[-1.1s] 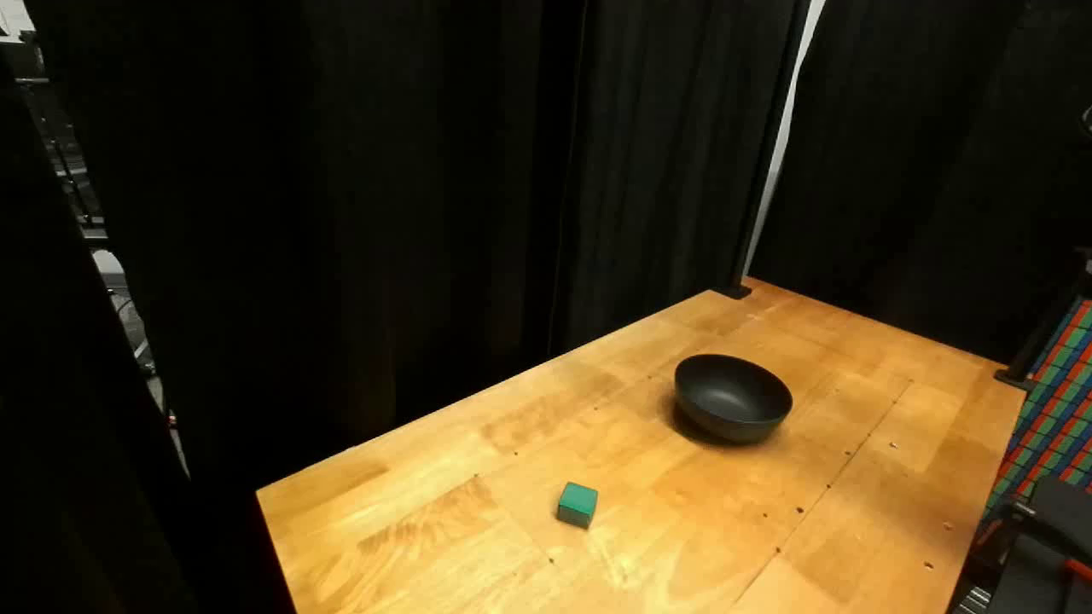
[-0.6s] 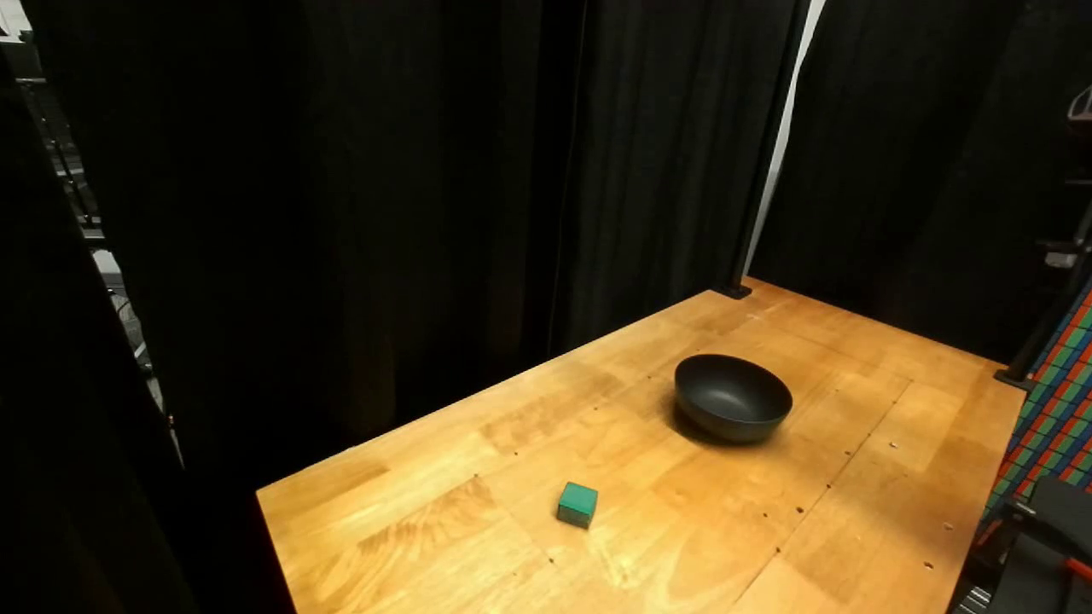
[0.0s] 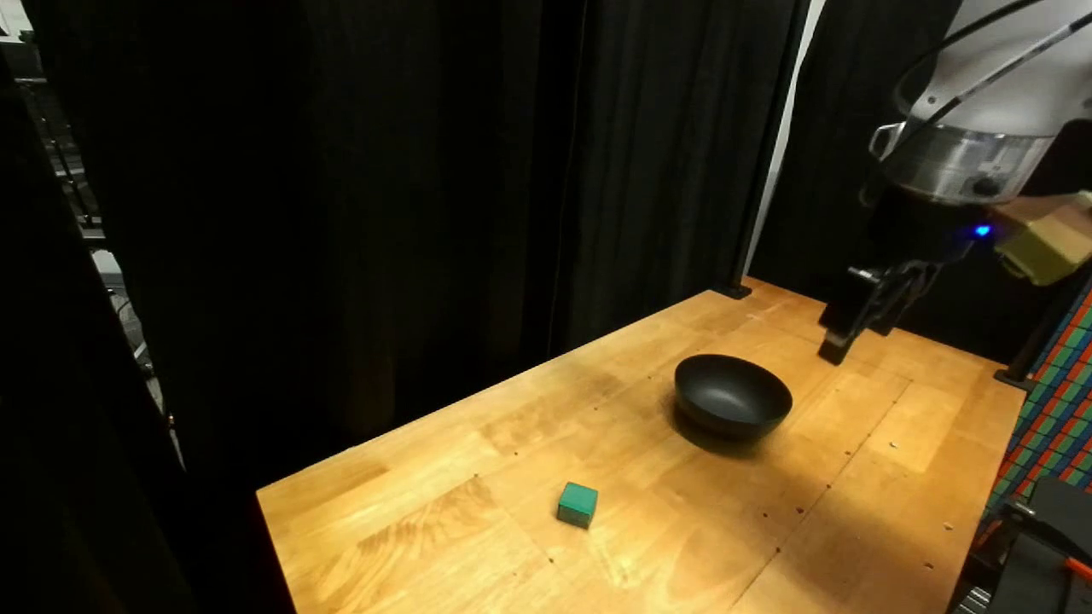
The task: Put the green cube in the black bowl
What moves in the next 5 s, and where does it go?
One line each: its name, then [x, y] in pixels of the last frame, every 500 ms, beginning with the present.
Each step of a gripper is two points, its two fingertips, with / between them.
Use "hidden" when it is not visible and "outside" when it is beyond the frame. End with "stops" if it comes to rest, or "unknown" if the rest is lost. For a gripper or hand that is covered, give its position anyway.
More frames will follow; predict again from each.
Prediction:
green cube: [577, 505] [577, 505] [577, 505] [577, 505] hidden [577, 505] [596, 495] [651, 415] [694, 393] [725, 411] [727, 416]
gripper: [873, 331]/[830, 359] [739, 439]/[692, 481] [658, 473]/[608, 520] [614, 517]/[563, 565] [587, 500]/[536, 546] [586, 478]/[542, 514] [593, 480]/[561, 502] [664, 401]/[637, 420] [708, 329]/[681, 344] [750, 313]/[702, 340] [828, 344]/[777, 374]

